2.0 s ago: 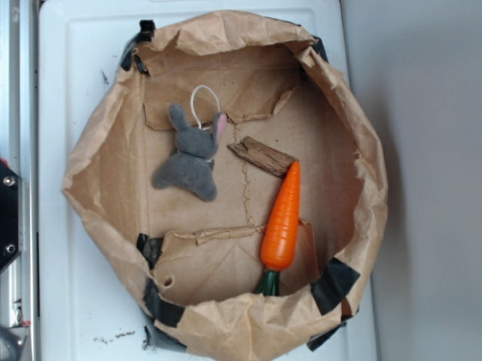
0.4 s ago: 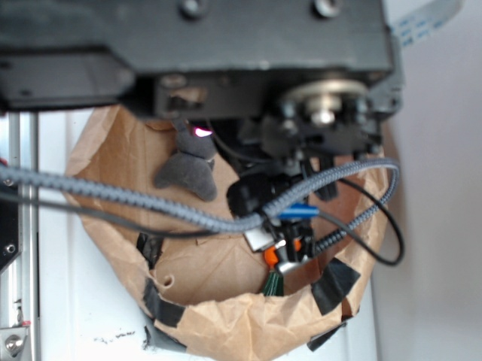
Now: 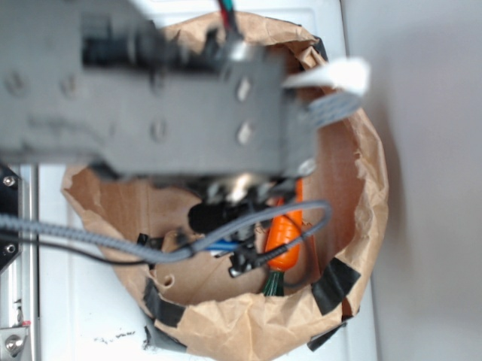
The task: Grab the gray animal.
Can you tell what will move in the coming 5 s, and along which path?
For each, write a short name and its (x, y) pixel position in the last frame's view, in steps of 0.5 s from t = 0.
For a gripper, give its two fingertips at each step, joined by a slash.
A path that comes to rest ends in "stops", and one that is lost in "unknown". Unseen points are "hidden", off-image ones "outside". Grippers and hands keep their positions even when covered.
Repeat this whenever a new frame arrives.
gray plush rabbit: hidden hidden (190, 158) (197, 161) (209, 170) (175, 175) (154, 179) (151, 188) (149, 195) stops
piece of brown wood: hidden (264, 157) (264, 157) (270, 152) (282, 145) stops
black robot gripper: (230, 244)/(197, 143) (227, 222)/(197, 137) (235, 197)/(206, 126) (242, 192)/(213, 130) (245, 197)/(217, 139) (214, 197)/(185, 138) (193, 200)/(163, 134) (190, 209)/(161, 144) (188, 222)/(163, 156) (186, 214)/(168, 164) (179, 200)/(169, 171)

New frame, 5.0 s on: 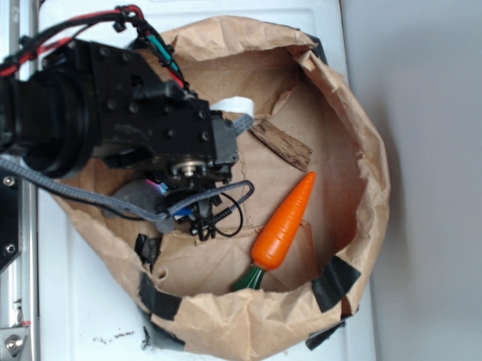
gray plush rabbit: (148, 192) (140, 189) (153, 205) (153, 205) (154, 206) (154, 208) (154, 209) stops
black robot gripper: (179, 200)/(169, 171) (175, 204)/(165, 178) (175, 192)/(167, 173) (175, 176)/(165, 154) (168, 195)/(162, 158) (159, 223)/(159, 167) (156, 241)/(158, 170) (153, 246)/(156, 170) (160, 253)/(160, 171) (159, 281)/(163, 202) (161, 273)/(164, 206)

